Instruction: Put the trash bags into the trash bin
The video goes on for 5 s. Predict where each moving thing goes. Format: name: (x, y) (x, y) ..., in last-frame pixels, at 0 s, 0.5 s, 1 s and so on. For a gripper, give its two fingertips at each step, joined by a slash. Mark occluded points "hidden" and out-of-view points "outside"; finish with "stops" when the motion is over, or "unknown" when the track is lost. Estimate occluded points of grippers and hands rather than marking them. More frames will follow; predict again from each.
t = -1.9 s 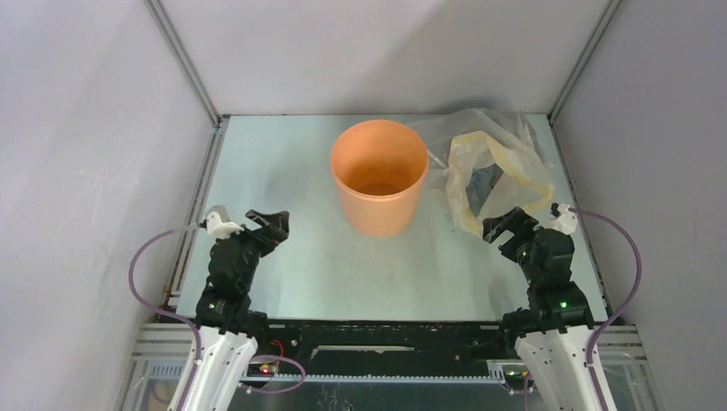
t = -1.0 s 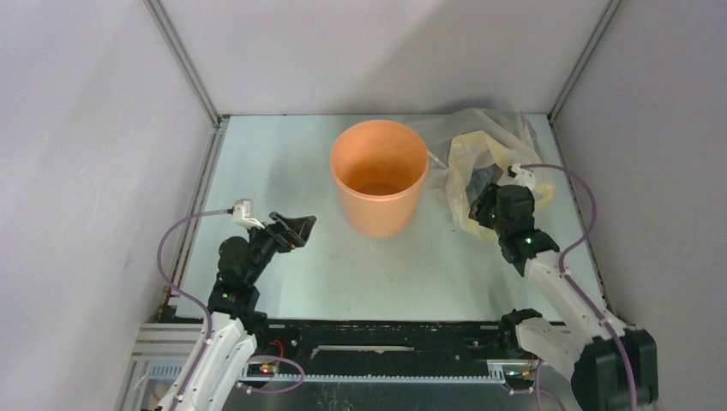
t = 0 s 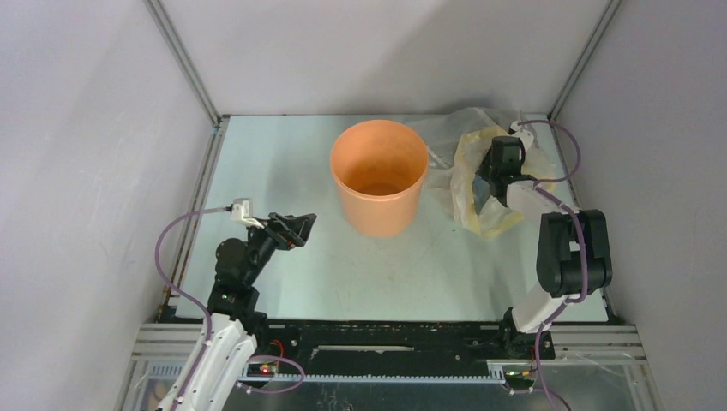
blue plastic bag: (485, 185) (486, 185) (486, 185) (485, 184) (482, 183) (484, 185) (486, 185) (486, 185) (487, 185) (485, 184) (484, 146)
clear bag with yellow rim: (488, 168) (488, 168) (488, 168) (487, 167) (486, 166) (487, 168) (488, 168) (488, 168) (488, 167) (487, 167) (483, 153)
robot's right gripper: (485, 167)/(496, 171) (489, 167)/(498, 171) (486, 171)/(493, 175) (487, 171)/(487, 171) (488, 156)/(489, 156) (484, 168)/(487, 169) (480, 182)/(482, 183) (483, 178)/(488, 180) (482, 176)/(493, 179) (484, 181)/(484, 181) (494, 124)/(494, 124)

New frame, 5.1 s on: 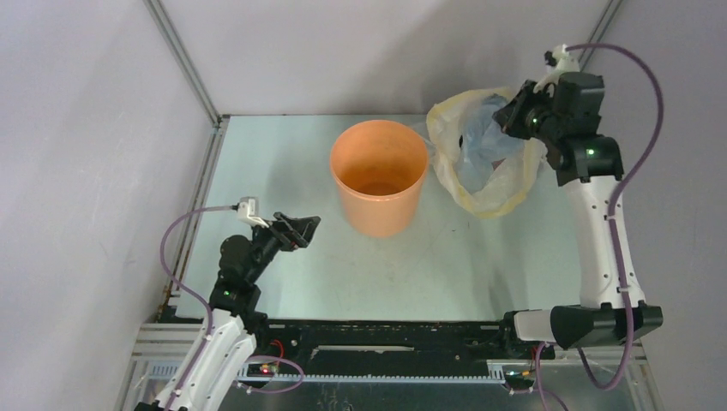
blue plastic bag: (484, 139) (455, 156) (441, 242) (385, 305) stops
clear bag with yellow rim: (483, 151) (483, 165) (485, 167) (486, 166) (486, 166) (493, 166) (500, 156) (497, 161) (493, 165) stops
robot's left gripper: (299, 219)/(318, 217) (307, 212)/(326, 212) (320, 219)/(339, 223) (327, 225)/(345, 229) (335, 245)/(359, 251) (332, 252)/(357, 256) (324, 248)/(348, 249) (329, 250)/(349, 254) (340, 264)/(356, 269) (348, 268)/(360, 272) (349, 272)/(358, 274)
robot's right gripper: (495, 115)/(495, 115) (449, 121)/(449, 121) (436, 215)/(436, 215) (403, 254)/(429, 238) (427, 230)/(458, 226) (456, 191)/(469, 194) (486, 153)/(501, 160) (454, 163)/(483, 168) (415, 255)/(434, 244) (394, 301)/(406, 289) (389, 293)/(397, 287)

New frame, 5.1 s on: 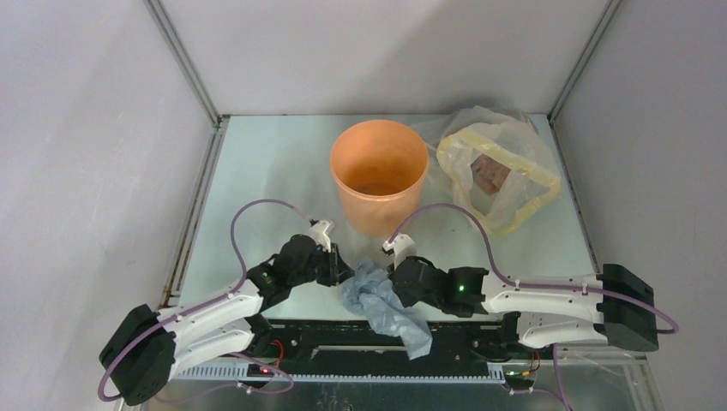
blue plastic bag: (384, 304) (388, 275) (382, 239) (372, 204) (368, 194) (398, 188) (425, 189) (405, 215) (401, 227) stops
orange trash bin: (379, 176) (379, 175) (370, 163) (351, 137) (340, 126) stops
robot's left gripper: (351, 271)/(353, 272) (332, 255)/(332, 255) (329, 222)/(329, 222) (316, 186)/(316, 186) (309, 198)/(309, 198) (298, 223)/(298, 223) (303, 226)/(311, 222) (304, 219)/(319, 219) (315, 228)/(332, 229) (321, 215)/(337, 215) (318, 213)/(334, 212)
robot's right gripper: (394, 287)/(395, 287) (408, 250)/(408, 250) (399, 218)/(399, 218) (374, 170)/(374, 170) (390, 167)/(390, 167) (438, 163)/(438, 163) (441, 167)/(441, 167) (430, 180)/(435, 182) (412, 203)/(433, 197) (386, 214)/(402, 203) (392, 205)/(392, 205)

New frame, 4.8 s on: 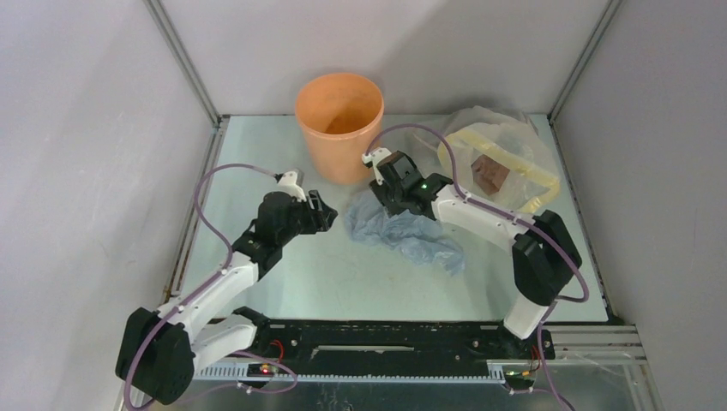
blue plastic bag: (401, 228) (400, 225) (401, 229) (401, 230) (399, 230) (397, 232) (404, 220) (401, 212) (392, 203) (384, 198) (379, 198)
robot's left gripper: (319, 213)/(336, 212) (319, 211)/(338, 209) (328, 220)/(345, 218) (334, 224)/(349, 222) (341, 217)/(352, 216) (352, 217)/(353, 217) (324, 223)/(324, 223) (314, 223)/(314, 223) (306, 226)/(306, 226) stops
robot's right gripper: (387, 206)/(395, 200) (395, 202)/(395, 202) (398, 206)/(398, 206) (399, 204)/(399, 204) (399, 206)/(399, 206) (398, 208)/(398, 208) (453, 174)/(453, 174) (472, 166)/(472, 166) (421, 133)/(433, 133) (432, 171)/(452, 170) (430, 208)/(441, 206)

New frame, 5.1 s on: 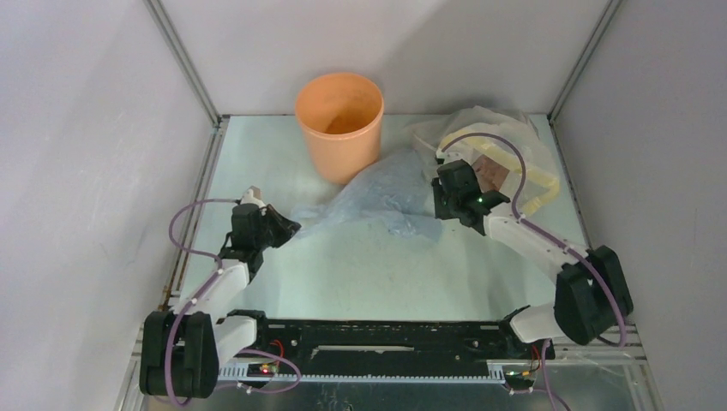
blue plastic bag: (378, 199) (375, 199) (369, 207) (360, 211) (355, 211) (351, 210) (343, 209) (336, 210) (338, 213) (354, 211) (385, 210)
robot's left gripper: (298, 225)/(298, 225) (293, 212)/(298, 208) (274, 213)/(294, 197) (280, 224)/(302, 212) (347, 247)/(367, 246) (373, 252)/(388, 252) (369, 261)/(390, 260) (355, 271)/(381, 267) (357, 272)/(378, 269) (367, 260)/(367, 260) (330, 260)/(330, 260)
robot's right gripper: (437, 208)/(442, 207) (421, 220)/(421, 220) (366, 246)/(367, 246) (396, 224)/(406, 221) (390, 223)/(403, 222) (388, 221)/(394, 221) (378, 220)/(378, 220) (375, 225)/(375, 225) (377, 226)/(377, 226) (396, 218)/(396, 218) (459, 195)/(459, 195)

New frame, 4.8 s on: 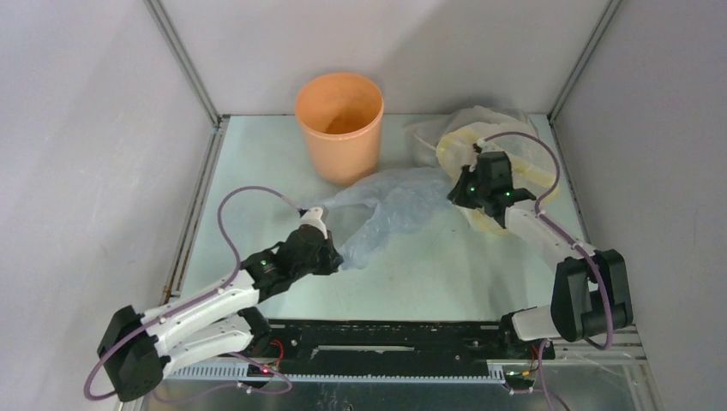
blue plastic bag: (385, 208) (384, 215) (392, 225) (400, 239) (401, 238) (402, 237) (402, 237) (402, 237) (396, 227) (370, 189) (333, 149)
robot's left gripper: (342, 258)/(342, 258) (316, 262)/(316, 262) (354, 264)/(354, 264) (383, 265)/(397, 276) (339, 249)/(359, 253) (338, 256)/(359, 264) (340, 262)/(360, 269) (339, 263)/(355, 268) (342, 261)/(342, 261) (321, 200)/(321, 200) (286, 149)/(286, 149)
robot's right gripper: (448, 196)/(448, 196) (466, 195)/(466, 195) (435, 201)/(457, 202) (407, 229)/(435, 221) (411, 236)/(440, 232) (427, 233)/(454, 241) (440, 218)/(463, 232) (439, 224)/(447, 229) (438, 213)/(438, 213) (407, 151)/(407, 151) (374, 109)/(374, 109)

